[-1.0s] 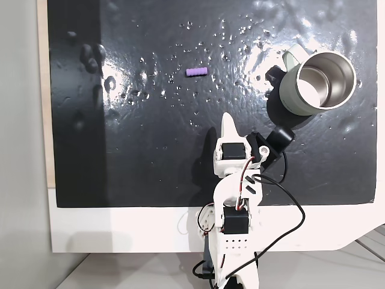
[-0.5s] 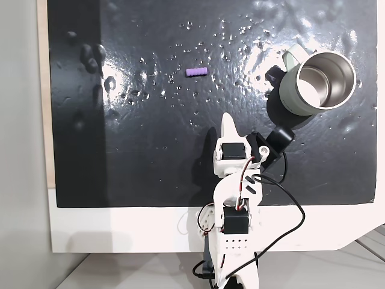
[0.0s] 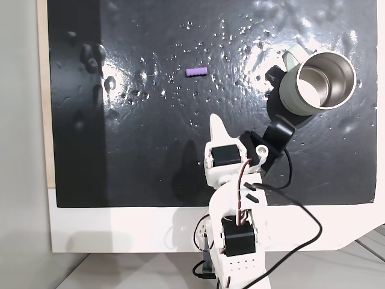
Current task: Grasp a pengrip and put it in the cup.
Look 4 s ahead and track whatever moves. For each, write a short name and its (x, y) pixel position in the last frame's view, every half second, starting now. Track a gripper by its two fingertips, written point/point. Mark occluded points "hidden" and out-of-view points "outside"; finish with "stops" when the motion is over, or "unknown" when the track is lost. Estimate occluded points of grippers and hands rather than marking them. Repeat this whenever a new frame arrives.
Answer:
purple pen grip: (197, 72) (197, 72) hidden hidden hidden hidden hidden hidden (315, 97)
gripper: (220, 116)/(220, 116) (200, 91)/(203, 75) (192, 76)/(196, 51) (192, 82)/(195, 59) (195, 87)/(198, 70) (197, 81)/(197, 80) (196, 68)/(196, 67) (262, 86)/(263, 85) (331, 87)/(332, 86)

